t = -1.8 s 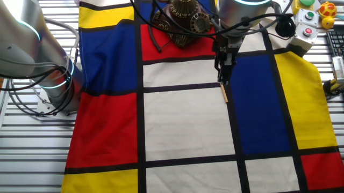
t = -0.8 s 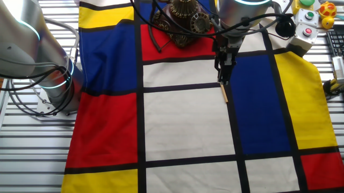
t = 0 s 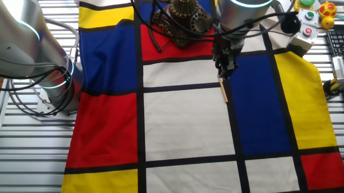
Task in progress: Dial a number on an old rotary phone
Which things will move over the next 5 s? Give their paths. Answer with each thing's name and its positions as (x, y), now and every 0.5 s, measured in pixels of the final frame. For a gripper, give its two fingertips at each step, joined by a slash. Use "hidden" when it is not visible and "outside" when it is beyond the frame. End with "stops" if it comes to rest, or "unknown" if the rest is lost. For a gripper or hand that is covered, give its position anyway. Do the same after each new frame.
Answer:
black robot gripper: (219, 76)/(227, 80) (217, 71)/(230, 73) (218, 79)/(234, 83) (220, 82)/(231, 91) (222, 82)/(232, 92) (224, 81)/(234, 92) (226, 81)/(236, 92) (227, 80)/(235, 92) (226, 80)/(235, 91) (226, 80)/(234, 91) (221, 83)/(228, 94)

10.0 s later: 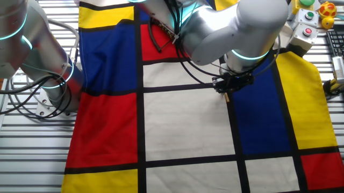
wooden stick: (223, 90) (223, 90) (223, 90) (223, 90) (223, 90) (223, 90) (224, 90) (224, 90) (224, 89) (225, 85) (226, 81)
black robot gripper: (218, 89)/(227, 94) (218, 90)/(228, 93) (218, 91)/(228, 93) (219, 92)/(228, 94) (219, 93)/(228, 94) (220, 93)/(228, 94) (221, 94)/(227, 94) (222, 94)/(227, 94) (223, 93)/(227, 93) (223, 89)/(228, 89) (225, 85)/(229, 85)

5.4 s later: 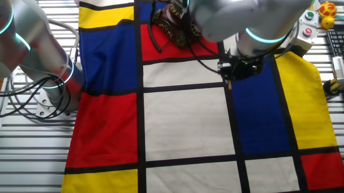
wooden stick: (227, 77) (227, 74) (226, 72) (226, 72) (227, 72) (225, 67) (217, 53) (210, 40) (207, 36) stops
black robot gripper: (226, 81)/(230, 81) (225, 78)/(230, 78) (224, 76)/(229, 76) (225, 76)/(229, 76) (225, 77)/(230, 77) (223, 71)/(228, 71) (216, 57)/(220, 57) (209, 44)/(213, 44) (206, 40)/(211, 40) stops

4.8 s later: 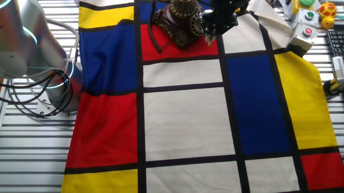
wooden stick: (207, 36) (207, 36) (205, 30) (202, 26) (200, 24) stops
black robot gripper: (206, 40)/(211, 40) (206, 40)/(211, 40) (204, 34)/(208, 34) (201, 29)/(205, 30) (199, 27)/(204, 28) (200, 27)/(205, 27) stops

